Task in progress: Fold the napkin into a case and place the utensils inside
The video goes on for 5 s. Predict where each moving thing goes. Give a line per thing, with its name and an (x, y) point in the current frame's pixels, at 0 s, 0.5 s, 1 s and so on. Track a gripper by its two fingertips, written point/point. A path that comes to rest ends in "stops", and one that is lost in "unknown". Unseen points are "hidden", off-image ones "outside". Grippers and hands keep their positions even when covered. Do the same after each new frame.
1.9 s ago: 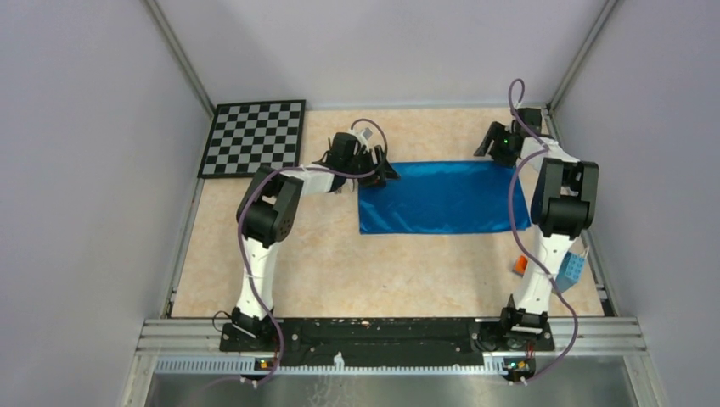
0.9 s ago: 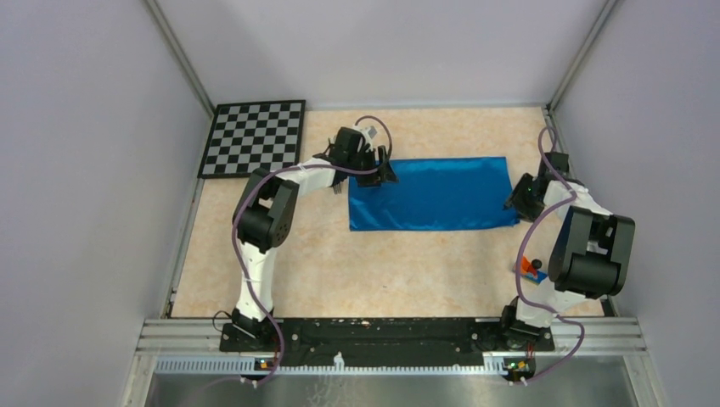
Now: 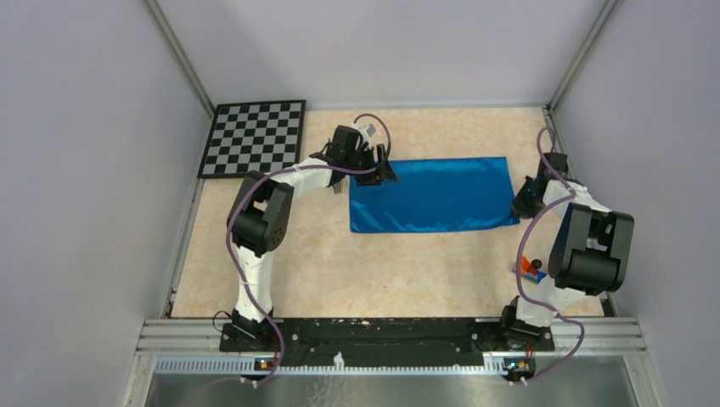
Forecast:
robot's left gripper: (382, 182)/(397, 179) (382, 183)/(397, 179) (381, 186)/(397, 182) (357, 215)/(370, 210) (357, 229)/(366, 224) (357, 228)/(357, 227) (351, 232)/(361, 227) (353, 236)/(360, 232) (356, 232)/(356, 232) (358, 225)/(358, 225) (357, 218)/(357, 218)
robot's right gripper: (512, 215)/(513, 215) (515, 205)/(515, 205) (509, 207)/(515, 210) (503, 202)/(516, 208) (504, 202)/(516, 208) (505, 201)/(516, 207) (504, 203)/(514, 208) (504, 202)/(514, 208) (504, 205)/(516, 212) (506, 209)/(514, 214) (509, 212)/(509, 213)

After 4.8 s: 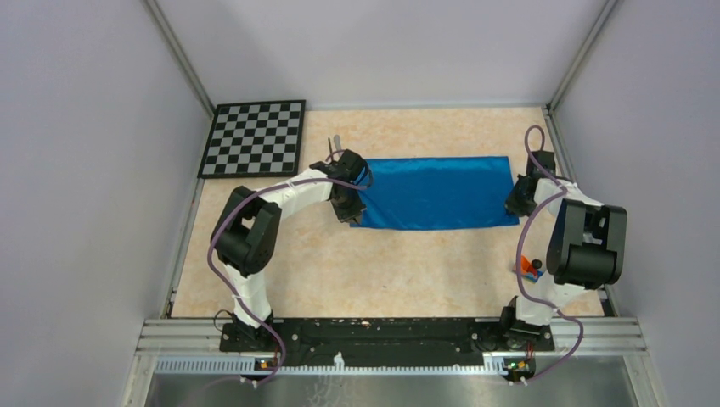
robot's left gripper: (358, 222)/(358, 222) (352, 212)/(352, 212) (354, 223)/(354, 223) (354, 224)/(354, 224) (352, 224)/(352, 224) (347, 219)/(361, 213) (369, 215)/(373, 213) (364, 220)/(367, 219) (364, 221)/(367, 220) (380, 236)/(384, 235) (370, 212)/(384, 208)
robot's right gripper: (509, 213)/(509, 213) (509, 207)/(509, 207) (509, 206)/(509, 206) (508, 207)/(508, 207) (507, 209)/(508, 209) (504, 199)/(518, 207) (490, 204)/(500, 211) (495, 205)/(511, 215) (508, 212)/(523, 223) (473, 198)/(487, 207) (436, 181)/(449, 188)

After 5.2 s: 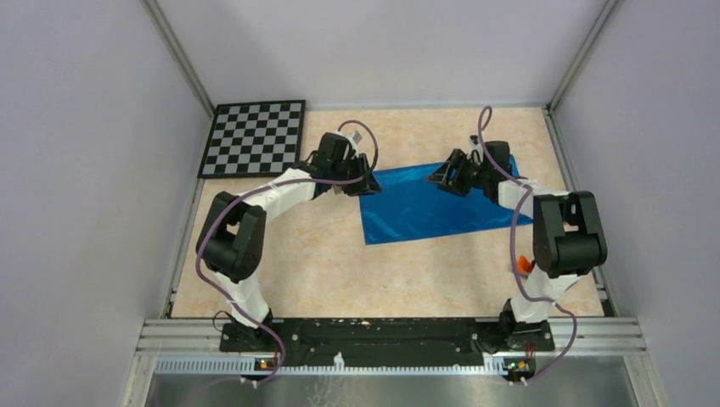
robot's left gripper: (375, 192)/(381, 190) (380, 185)/(380, 185) (367, 178)/(367, 178) (367, 171)/(373, 169) (370, 174)/(371, 174) (360, 172)/(360, 172) (360, 172)/(360, 172) (362, 167)/(367, 164) (363, 166)/(367, 164) (360, 172)/(362, 171) (358, 171)/(363, 168)
robot's right gripper: (426, 180)/(436, 186) (383, 219)/(386, 220) (363, 231)/(365, 231) (375, 206)/(383, 208) (442, 159)/(451, 166) (459, 156)/(466, 165) (485, 149)/(492, 159) (496, 144)/(505, 153) (412, 147)/(420, 154) (405, 155)/(412, 163) (439, 146)/(445, 155)

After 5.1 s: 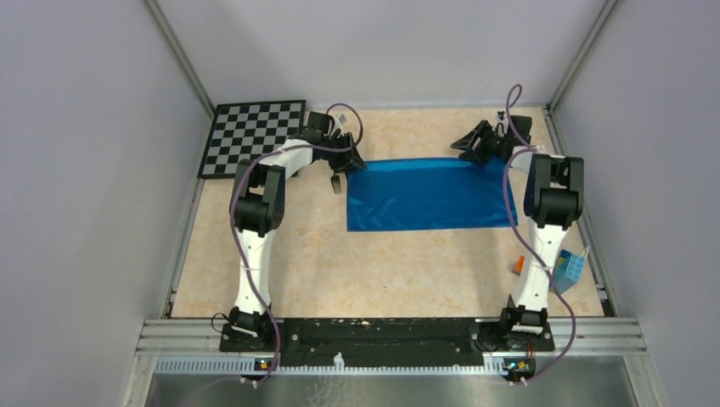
blue napkin: (431, 195) (431, 195) (432, 195) (436, 199) (433, 205) (424, 211) (422, 219) (420, 225) (426, 224) (443, 222) (428, 226)
robot's left gripper: (357, 170)/(365, 167) (383, 179)/(390, 179) (397, 209)/(403, 209) (411, 222)/(417, 223) (401, 219)/(408, 220) (386, 242)/(393, 242) (384, 244)/(391, 244) (384, 244)/(391, 244) (386, 245)/(393, 244) (415, 242)/(424, 240) (385, 238)/(395, 235)
robot's right gripper: (450, 147)/(457, 156) (442, 169)/(447, 171) (448, 206)/(450, 207) (473, 209)/(477, 212) (479, 174)/(498, 181) (483, 202)/(503, 206) (478, 211)/(498, 211) (486, 210)/(495, 210) (491, 207)/(491, 207) (513, 196)/(513, 196) (470, 190)/(470, 190)

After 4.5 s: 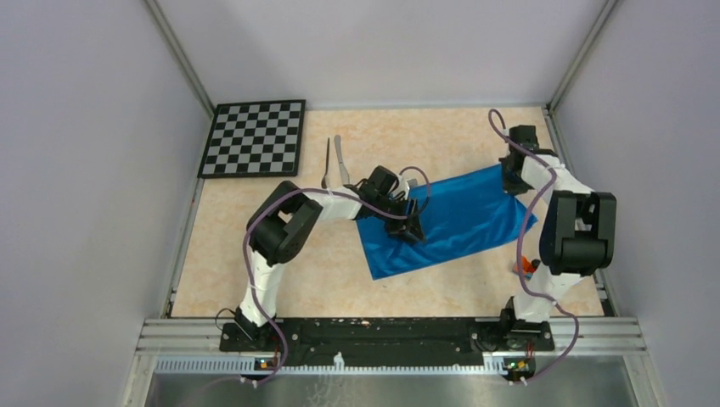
blue napkin: (444, 221) (427, 227) (410, 232) (404, 237) (402, 238) (398, 238) stops
robot's left gripper: (415, 242)/(425, 240) (382, 237)/(392, 234) (345, 237)/(355, 232) (348, 247)/(354, 243) (361, 246)/(362, 245) (361, 246)/(361, 246) (360, 246)/(361, 246) (348, 252)/(355, 248) (355, 230)/(365, 225) (356, 229)/(366, 224) (343, 229)/(354, 225)
robot's right gripper: (513, 194)/(513, 194) (465, 192)/(465, 192) (412, 222)/(413, 221) (390, 238)/(390, 238) (379, 236)/(379, 236) (371, 240)/(371, 240) (370, 240)/(370, 240) (357, 230)/(368, 230) (393, 246)/(405, 248) (387, 253)/(397, 255) (372, 256)/(381, 257)

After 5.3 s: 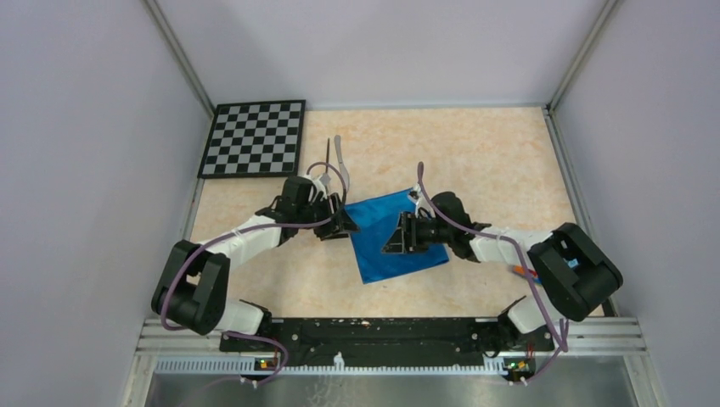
robot's left gripper: (349, 234)/(360, 229) (357, 225)/(360, 224) (354, 216)/(354, 216) (356, 213)/(356, 213) (357, 207)/(359, 207) (354, 211)/(354, 211) (352, 210)/(352, 210) (353, 208)/(355, 207) (372, 214)/(375, 213) (370, 255)/(372, 254) (364, 227)/(368, 227)
robot's right gripper: (381, 251)/(391, 251) (372, 262)/(377, 263) (410, 244)/(417, 246) (433, 253)/(443, 258) (413, 210)/(421, 213) (395, 187)/(403, 193) (403, 181)/(409, 188) (423, 168)/(432, 175) (425, 225)/(429, 227) (434, 254)/(437, 255) (455, 184)/(458, 185)

